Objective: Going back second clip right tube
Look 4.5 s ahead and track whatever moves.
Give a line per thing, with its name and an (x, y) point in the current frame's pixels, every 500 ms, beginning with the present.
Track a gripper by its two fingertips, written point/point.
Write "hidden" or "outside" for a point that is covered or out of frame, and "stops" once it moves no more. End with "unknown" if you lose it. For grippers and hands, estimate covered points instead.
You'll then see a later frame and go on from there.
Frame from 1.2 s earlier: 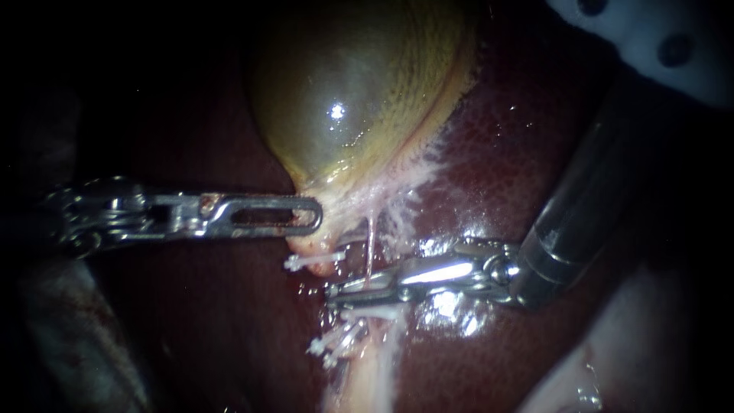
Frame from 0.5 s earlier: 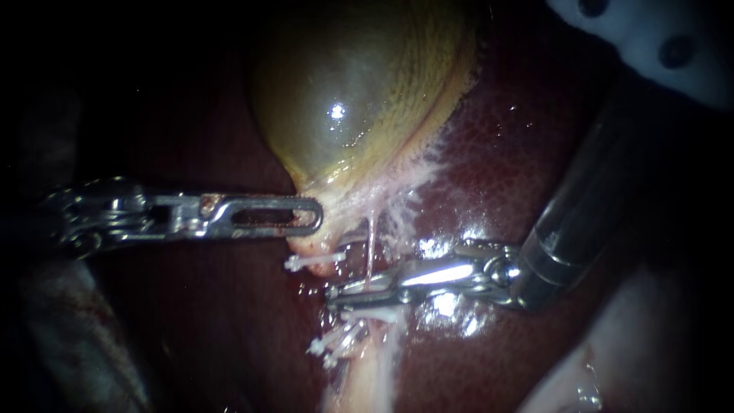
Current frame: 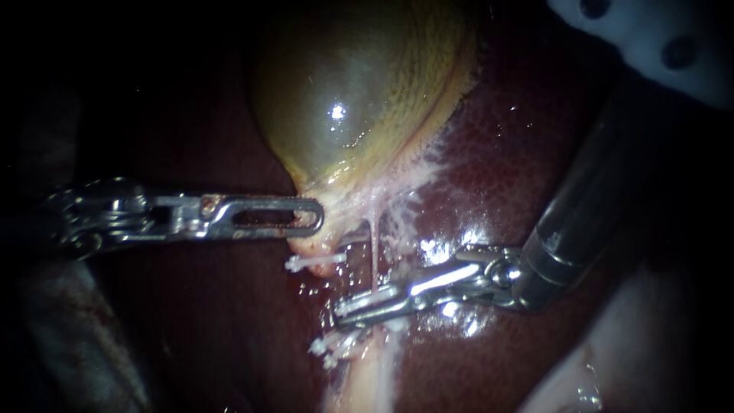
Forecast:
white surgical clip: (367, 302) (368, 296) (369, 290) (369, 289) (368, 289) (369, 289) (377, 288) stops
left gripper: (323, 215)/(320, 220) (324, 215)/(321, 221) (325, 216)/(321, 221) (325, 216)/(321, 221) (326, 216)/(322, 221) (330, 215)/(326, 221) (342, 216)/(338, 222) (349, 220)/(345, 226) (357, 220)/(353, 226) (359, 220)/(356, 226)
right gripper: (334, 306)/(338, 326) (341, 293)/(347, 320) (347, 279)/(356, 314) (370, 262)/(376, 303) (407, 255)/(413, 297) (448, 254)/(456, 297) (478, 259)/(487, 305) (447, 254)/(455, 300) (439, 252)/(447, 298) (438, 252)/(446, 298)

